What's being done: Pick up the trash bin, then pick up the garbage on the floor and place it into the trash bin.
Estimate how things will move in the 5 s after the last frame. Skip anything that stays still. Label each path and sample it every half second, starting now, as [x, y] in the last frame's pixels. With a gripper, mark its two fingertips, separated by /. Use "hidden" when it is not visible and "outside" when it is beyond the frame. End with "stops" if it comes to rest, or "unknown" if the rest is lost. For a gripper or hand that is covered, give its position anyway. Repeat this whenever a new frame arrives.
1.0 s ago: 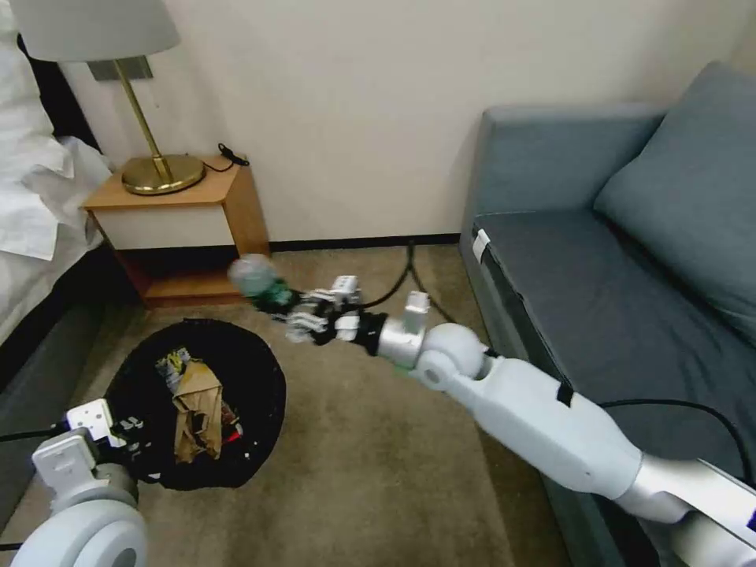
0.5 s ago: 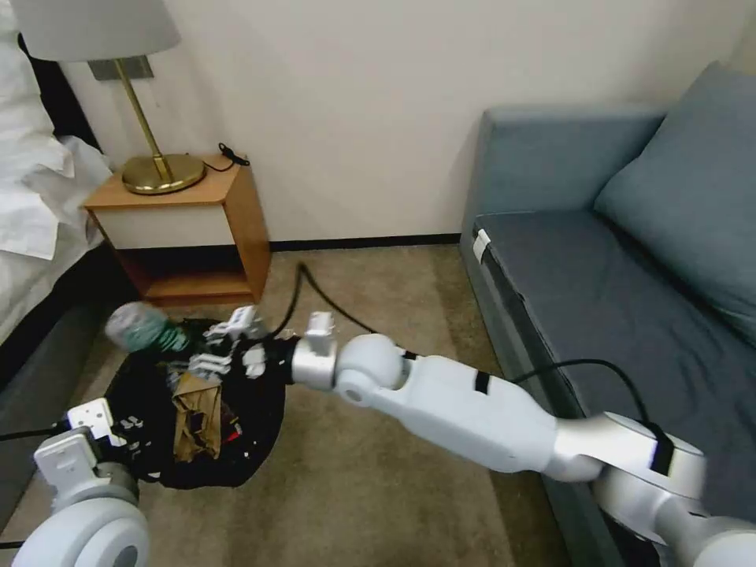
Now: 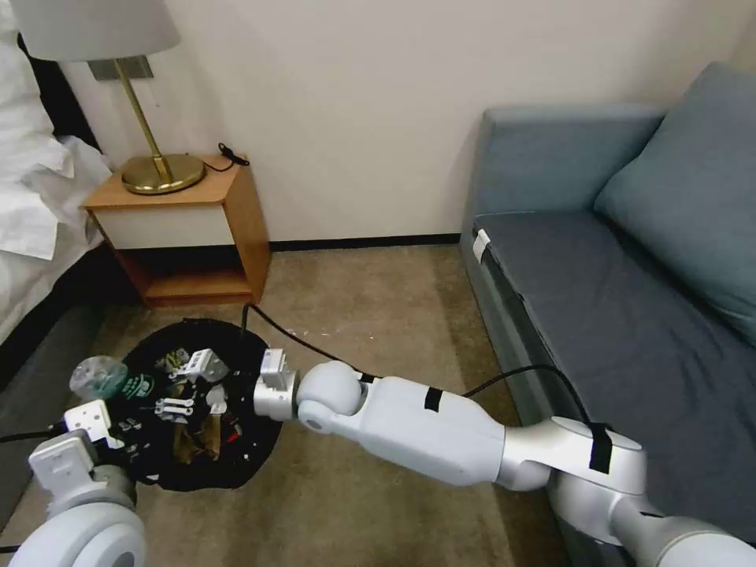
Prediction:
trash bin with black liner: [193, 406] [193, 409] [193, 404] [191, 414] [189, 424] [198, 431] [185, 448] [191, 452] stops
clear plastic bottle with green label: [119, 383] [130, 387] [169, 419] [178, 432] [187, 445] [195, 450] [183, 459] [189, 462] [188, 452] [190, 445] [191, 443]
robot's left gripper: [120, 413]/[121, 413] [120, 414]/[121, 414] [121, 412]/[122, 412] [123, 415]/[124, 415] [118, 440]/[119, 440] [137, 458]/[137, 458] [123, 476]/[124, 475] [131, 481]/[132, 481] [109, 489]/[138, 466] [56, 460]/[127, 421] [137, 352]/[197, 332]
robot's right gripper: [136, 385]/[126, 403] [153, 383]/[135, 418] [184, 356]/[157, 415] [209, 292]/[169, 342] [333, 225]/[282, 249] [395, 244]/[344, 255] [403, 258]/[353, 268] [403, 260]/[353, 272] [405, 261]/[357, 275] [411, 259]/[363, 272] [467, 273]/[414, 284]

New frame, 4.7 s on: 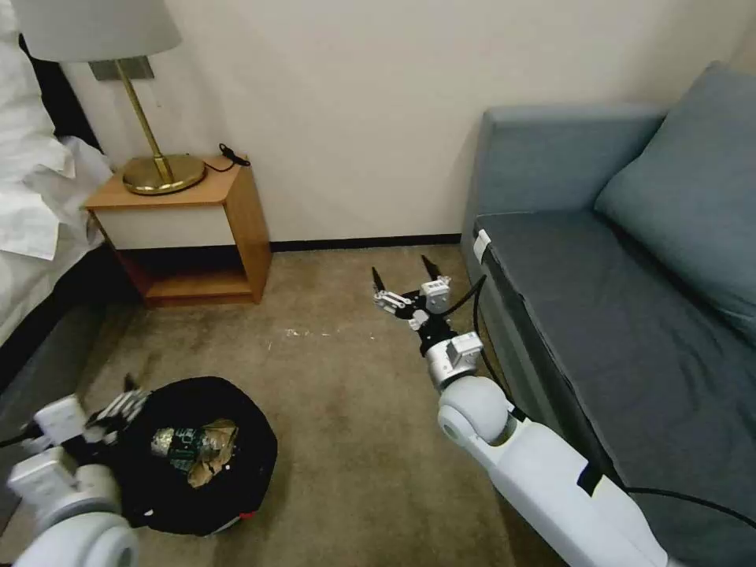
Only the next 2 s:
robot's left gripper: [63, 403]/[134, 372] [176, 350]/[231, 337] [185, 352]/[238, 340] stops
robot's right gripper: [427, 259]/[377, 270] [486, 280]/[432, 288] stops

